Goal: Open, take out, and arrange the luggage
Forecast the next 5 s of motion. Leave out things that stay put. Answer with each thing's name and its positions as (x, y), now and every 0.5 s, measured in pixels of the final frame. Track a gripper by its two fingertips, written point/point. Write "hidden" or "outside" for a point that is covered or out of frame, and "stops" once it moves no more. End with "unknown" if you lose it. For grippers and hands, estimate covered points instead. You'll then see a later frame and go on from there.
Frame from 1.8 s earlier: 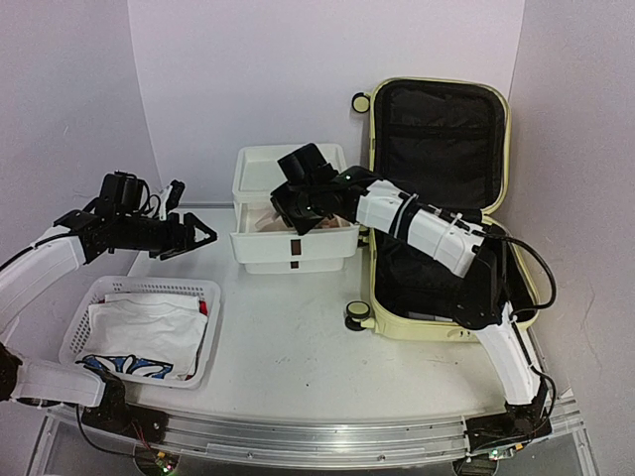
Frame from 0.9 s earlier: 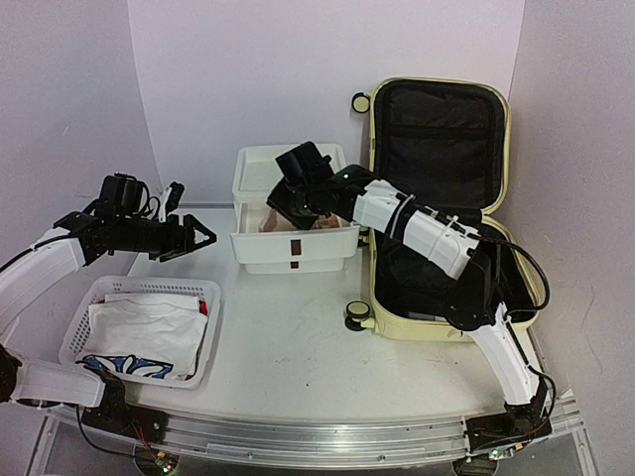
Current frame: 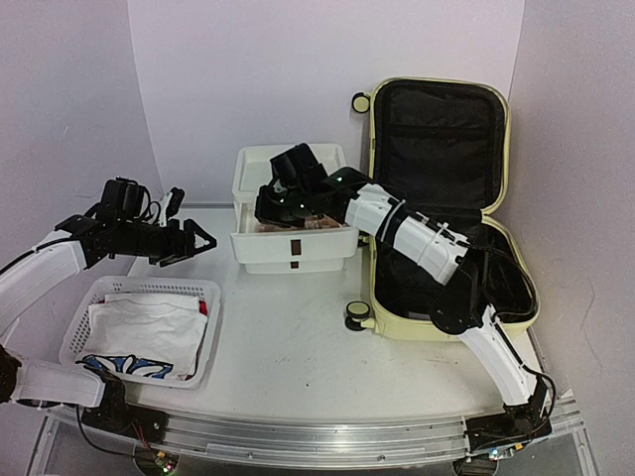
white top drawer with brown handle: (295, 232) (295, 232) (295, 232) (295, 232) (291, 225) (287, 214) (287, 206) stops
robot's left gripper: (194, 250)/(214, 243) (195, 251)/(215, 243) (195, 252)/(216, 244) (202, 259)/(222, 249) (200, 257)/(219, 246) (198, 259)/(217, 249) (196, 260)/(214, 250) (194, 261)/(212, 251) (198, 250)/(219, 246) (204, 227)/(222, 221) (201, 217)/(216, 213)
robot's right gripper: (257, 214)/(264, 216) (276, 220)/(281, 221) (296, 204)/(317, 204) (335, 249)/(372, 237) (300, 243)/(343, 244) (278, 211)/(318, 220) (272, 202)/(311, 208) (269, 211)/(308, 211) (336, 240)/(365, 221) (337, 249)/(353, 227) (332, 235)/(348, 212)

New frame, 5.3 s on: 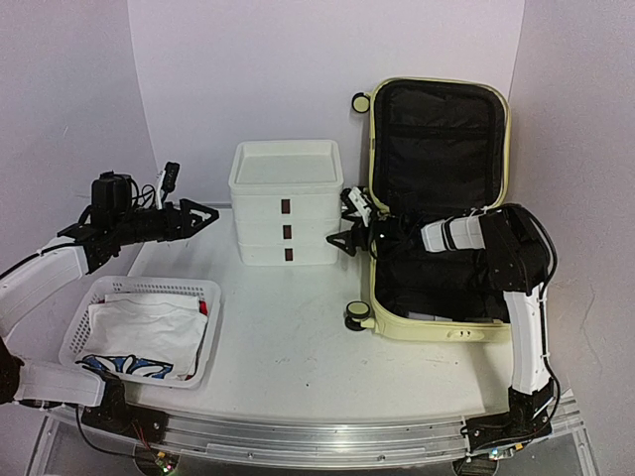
robot's left gripper: (201, 218)/(217, 214) (202, 219)/(217, 214) (188, 226)/(198, 213) (208, 227)/(218, 212) (225, 227)/(236, 214) (223, 243)/(234, 232) (223, 238)/(236, 226) (215, 229)/(228, 215) (198, 248)/(218, 234) (247, 252)/(269, 251) (261, 250)/(280, 251)
robot's right gripper: (328, 239)/(342, 216) (330, 244)/(339, 224) (329, 254)/(341, 233) (330, 238)/(346, 218) (327, 237)/(340, 217) (331, 240)/(340, 222) (330, 256)/(334, 239) (325, 255)/(341, 240) (315, 261)/(343, 259) (369, 244)/(402, 243) (393, 260)/(428, 257)

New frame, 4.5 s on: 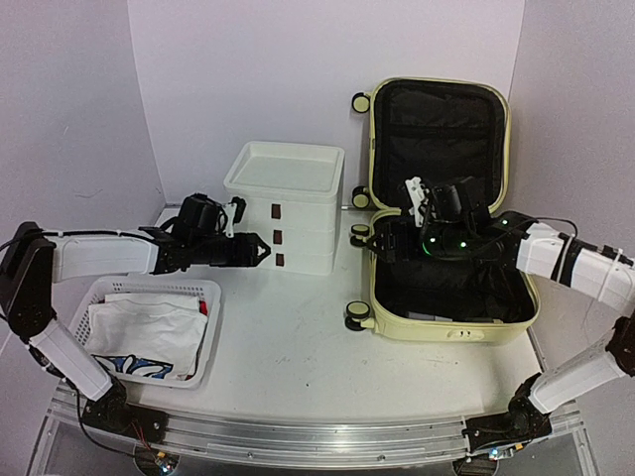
white middle drawer with brown handle: (282, 232) (282, 232) (282, 232) (282, 232) (282, 233) (281, 240) (280, 248) (280, 255) stops
robot's left gripper: (247, 252)/(269, 251) (261, 250)/(280, 251) (267, 244)/(284, 245) (270, 240)/(284, 241) (276, 240)/(278, 240) (273, 244)/(273, 244) (274, 257)/(275, 257) (274, 277)/(275, 277) (258, 276)/(277, 282) (218, 217)/(255, 225) (180, 225)/(221, 226)
robot's right gripper: (369, 244)/(402, 243) (393, 260)/(428, 257) (413, 262)/(447, 259) (422, 266)/(457, 262) (426, 268)/(461, 264) (426, 271)/(461, 267) (425, 276)/(460, 270) (421, 279)/(457, 273) (422, 279)/(458, 272) (419, 278)/(455, 269) (418, 296)/(454, 291)

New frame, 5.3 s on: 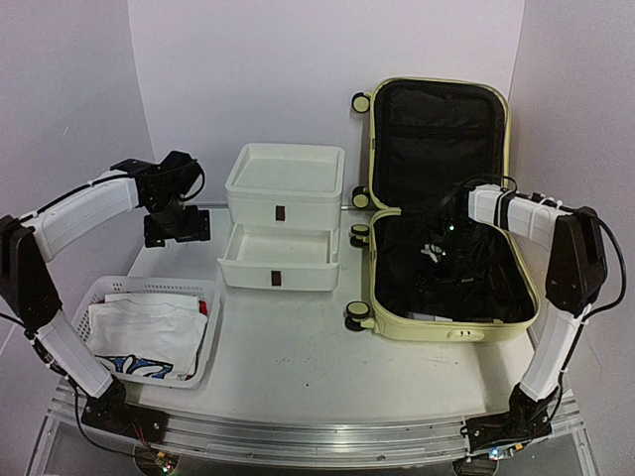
frosted bottle with white cap: (430, 318) (430, 318) (430, 318) (430, 312) (426, 295) (374, 276) (321, 257) (293, 254) (292, 263) (292, 265) hidden
robot's left gripper: (165, 244)/(205, 239) (165, 253)/(204, 246) (167, 257)/(205, 250) (166, 253)/(204, 249) (169, 203)/(204, 200) (187, 208)/(215, 198) (200, 229)/(222, 218) (221, 257)/(242, 247) (217, 262)/(240, 256) (246, 280)/(263, 276) (267, 282)/(280, 281)
robot's right gripper: (423, 309)/(459, 304) (419, 316)/(446, 307) (419, 325)/(433, 314) (423, 329)/(431, 320) (431, 292)/(435, 284) (376, 257)/(378, 245) (301, 245)/(303, 232) (292, 259)/(293, 247) (285, 264)/(289, 235) (329, 211)/(354, 175) (382, 291)/(409, 258)

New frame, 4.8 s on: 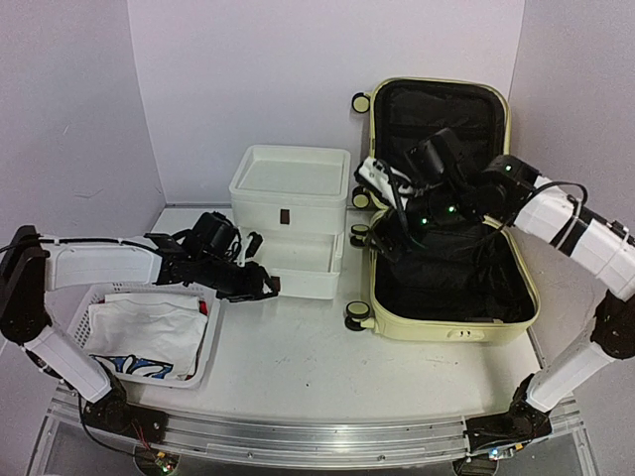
white plastic drawer cabinet: (290, 211) (294, 203) (298, 195) (298, 195) (298, 195) (297, 194) (291, 188) (288, 189) (286, 197) (284, 205) (285, 209)
white top drawer with brown handle: (288, 211) (292, 202) (296, 193) (296, 193) (296, 193) (297, 191) (291, 183) (287, 185) (284, 194) (282, 204) (283, 208)
white middle drawer with brown handle: (283, 263) (286, 251) (290, 240) (290, 240) (290, 240) (292, 236) (290, 225) (286, 226) (281, 238) (276, 250) (278, 255)
robot's left gripper: (263, 293)/(276, 292) (273, 270)/(287, 270) (274, 248)/(297, 250) (221, 163)/(251, 161) (231, 164)/(254, 162) (244, 167)/(255, 167) (238, 163)/(249, 163) (230, 164)/(251, 163) (237, 164)/(243, 164) (230, 179)/(236, 179) (230, 185)/(236, 185)
robot's right gripper: (366, 242)/(395, 208) (403, 294)/(434, 262) (377, 280)/(412, 267) (327, 242)/(358, 240) (288, 295)/(305, 280) (280, 287)/(297, 260) (279, 269)/(297, 241) (302, 261)/(326, 236) (325, 266)/(353, 238) (280, 306)/(294, 271) (269, 305)/(281, 269)

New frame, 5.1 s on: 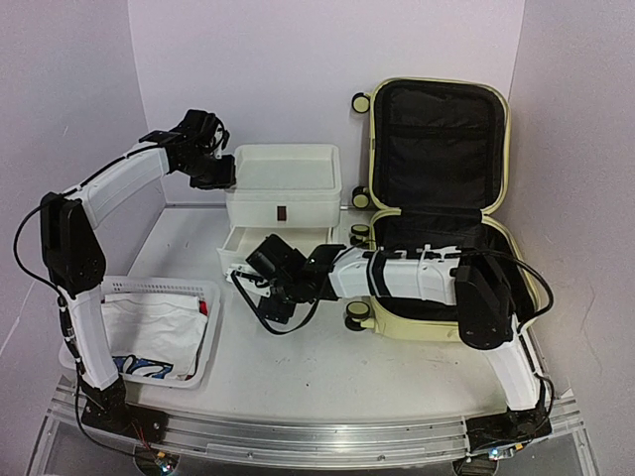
white middle drawer with brown handle: (278, 256) (274, 260) (274, 263) (282, 255) (282, 254) (285, 246) (286, 239) stops
robot's left gripper: (230, 185)/(236, 184) (231, 186)/(236, 186) (231, 186)/(237, 187) (232, 187)/(238, 187) (234, 184)/(240, 184) (234, 184)/(240, 185) (235, 184)/(241, 184) (234, 186)/(245, 186) (204, 170)/(239, 168) (150, 167)/(179, 169) (142, 189)/(172, 196)
robot's right gripper: (269, 305)/(280, 268) (296, 316)/(310, 284) (291, 361)/(300, 324) (293, 322)/(308, 284) (285, 323)/(298, 287) (262, 307)/(276, 271) (264, 277)/(283, 244) (283, 283)/(316, 262) (286, 282)/(322, 279) (269, 275)/(300, 273) (276, 265)/(298, 264)

